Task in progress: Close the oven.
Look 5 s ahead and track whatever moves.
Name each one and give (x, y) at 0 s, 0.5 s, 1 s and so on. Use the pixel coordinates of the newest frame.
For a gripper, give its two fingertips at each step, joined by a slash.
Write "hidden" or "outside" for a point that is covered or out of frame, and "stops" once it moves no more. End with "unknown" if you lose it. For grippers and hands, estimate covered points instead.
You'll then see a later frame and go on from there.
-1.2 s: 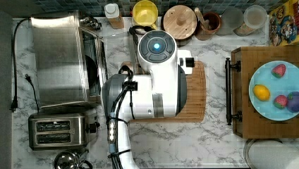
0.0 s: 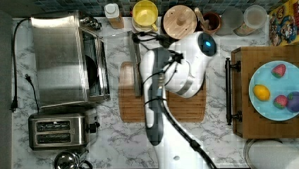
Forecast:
glass toaster oven door: (121, 65) (121, 65) (121, 65) (121, 65) (121, 65) (121, 65) (121, 65) (120, 65) (119, 64) (112, 64) (103, 63)
gripper: (152, 67)/(149, 66) (161, 62)/(157, 61) (155, 59)/(152, 58) (155, 61)/(152, 61) (149, 66)/(146, 66) (144, 66)/(141, 65) (143, 65)/(141, 65) (143, 64)/(140, 64) (141, 63)/(138, 63) (132, 59)/(128, 60) (112, 60)/(109, 61)

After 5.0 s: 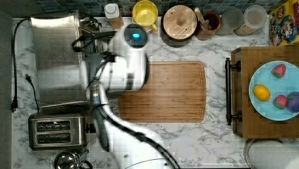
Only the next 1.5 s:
glass toaster oven door: (103, 63) (94, 64) stops
gripper: (112, 60)/(109, 61) (95, 60)/(91, 61) (86, 68)/(82, 69) (85, 63)/(82, 63)

